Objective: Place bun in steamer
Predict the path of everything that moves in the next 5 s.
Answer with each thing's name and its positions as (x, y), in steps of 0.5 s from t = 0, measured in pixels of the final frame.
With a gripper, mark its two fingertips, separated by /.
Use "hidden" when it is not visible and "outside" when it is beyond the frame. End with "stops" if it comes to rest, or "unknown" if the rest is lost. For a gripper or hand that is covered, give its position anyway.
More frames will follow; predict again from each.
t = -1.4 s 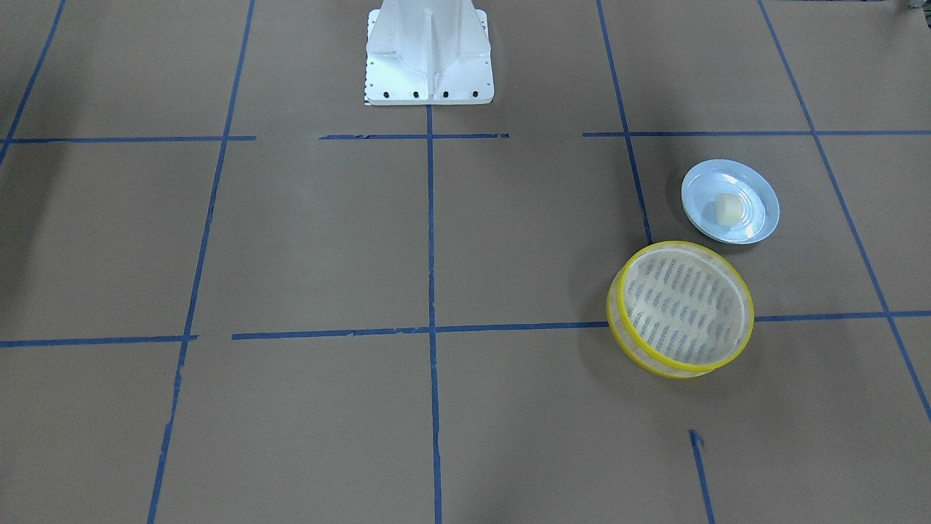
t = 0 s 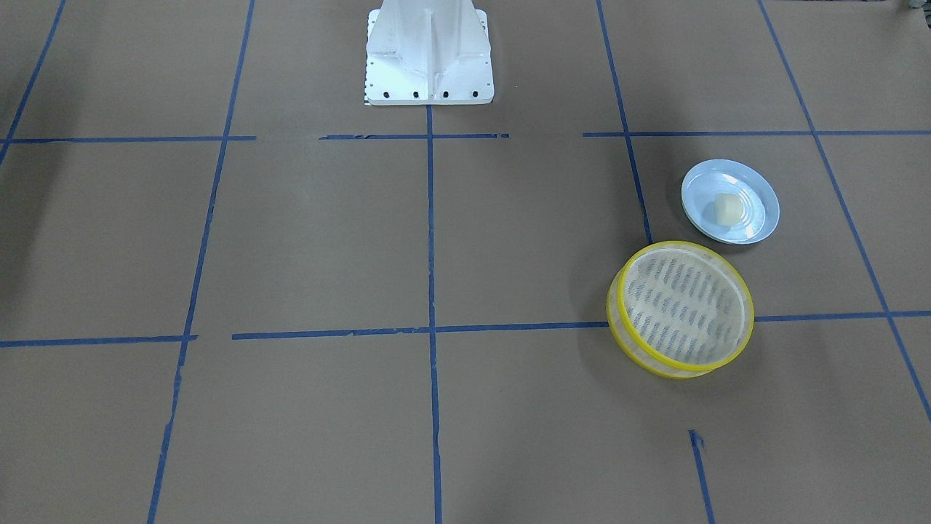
robot's left gripper: outside (876, 214)/(826, 198) (767, 214)/(722, 204) (755, 207)/(711, 200) (757, 205)/(714, 199) (753, 215)/(712, 209) (741, 215)/(715, 212) (737, 214)/(713, 210) (734, 214)/(714, 211) (732, 212)/(714, 209) (726, 202)/(708, 198)

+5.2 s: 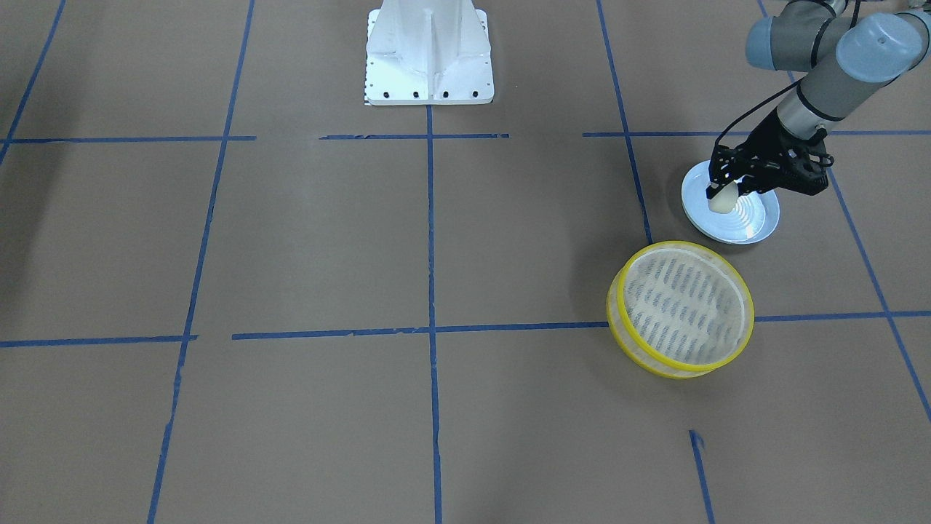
small white bun: (723, 198) (709, 231) (696, 265) (684, 294) stops
robot's left gripper: (726, 202)/(708, 197) (714, 227)/(696, 223) (698, 271)/(679, 270) (690, 292)/(671, 292) (690, 296)/(672, 297) (689, 298)/(670, 298) (690, 298)/(667, 298) (689, 297)/(661, 298) (717, 298)/(667, 298) (783, 294)/(729, 292) (919, 261)/(859, 251)

